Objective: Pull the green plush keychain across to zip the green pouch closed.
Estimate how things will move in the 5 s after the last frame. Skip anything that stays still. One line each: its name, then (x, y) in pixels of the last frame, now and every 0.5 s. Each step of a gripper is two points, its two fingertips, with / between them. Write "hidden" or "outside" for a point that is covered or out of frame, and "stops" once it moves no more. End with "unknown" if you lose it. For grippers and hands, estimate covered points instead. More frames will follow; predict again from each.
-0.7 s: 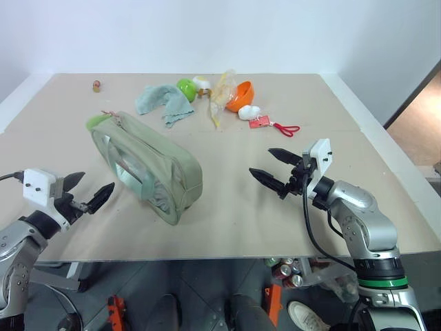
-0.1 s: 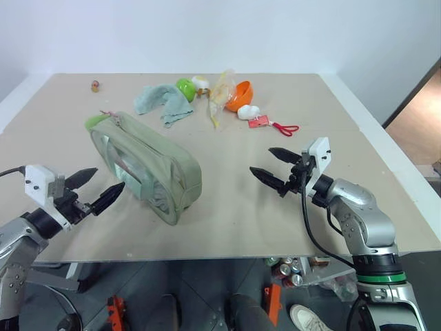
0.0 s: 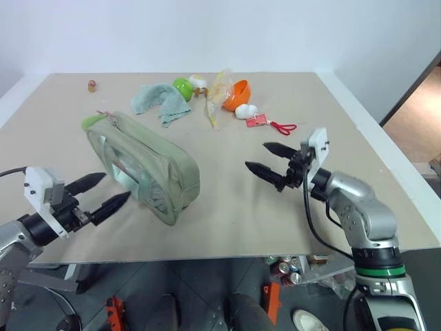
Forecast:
green pouch with clear window: (144, 165) (144, 165) (157, 163) (180, 158) (196, 156) (198, 156) (196, 156) (194, 155) (201, 158) (208, 161) (209, 162)
green plush keychain: (94, 122) (94, 122) (105, 123) (125, 125) (139, 126) (142, 126) (140, 126) (138, 127) (142, 138) (147, 146) (148, 147)
left gripper: (107, 173)/(131, 192) (126, 175)/(148, 199) (138, 175)/(159, 201) (145, 174)/(166, 200) (153, 170)/(174, 197) (166, 164)/(183, 193) (176, 162)/(189, 193) (174, 163)/(188, 193) (173, 165)/(188, 195) (153, 156)/(171, 181) (130, 145)/(147, 160)
right gripper: (263, 144)/(245, 162) (210, 149)/(196, 166) (203, 147)/(195, 161) (228, 142)/(224, 149) (250, 124)/(245, 135) (258, 115)/(245, 139) (249, 145)/(233, 166) (239, 155)/(231, 165) (249, 156)/(246, 160) (260, 156)/(256, 161) (261, 158)/(258, 163)

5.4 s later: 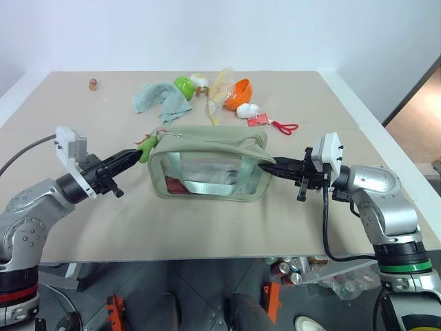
green pouch with clear window: (209, 163) (211, 163) (212, 163) (212, 163) (212, 163) (214, 164) (216, 164) (219, 164) (220, 162) (222, 160) (223, 156)
green plush keychain: (146, 148) (159, 105) (190, 118) (203, 134) (203, 134) (205, 136) (208, 136) (218, 133) (254, 121) (290, 108) (301, 125)
left gripper: (141, 150)/(143, 152) (151, 101)/(154, 104) (177, 110)/(185, 126) (181, 123)/(195, 155) (160, 146)/(176, 161) (170, 153)/(172, 155) (172, 152)/(174, 154) (174, 151)/(177, 153) (175, 148)/(178, 150) (176, 145)/(178, 147) (174, 143)/(180, 145)
right gripper: (262, 159)/(258, 164) (263, 159)/(259, 163) (263, 158)/(260, 163) (263, 158)/(260, 163) (264, 157)/(259, 164) (268, 156)/(258, 169) (238, 134)/(228, 161) (215, 116)/(207, 146) (255, 108)/(248, 127) (295, 100)/(289, 108) (306, 119)/(299, 124)

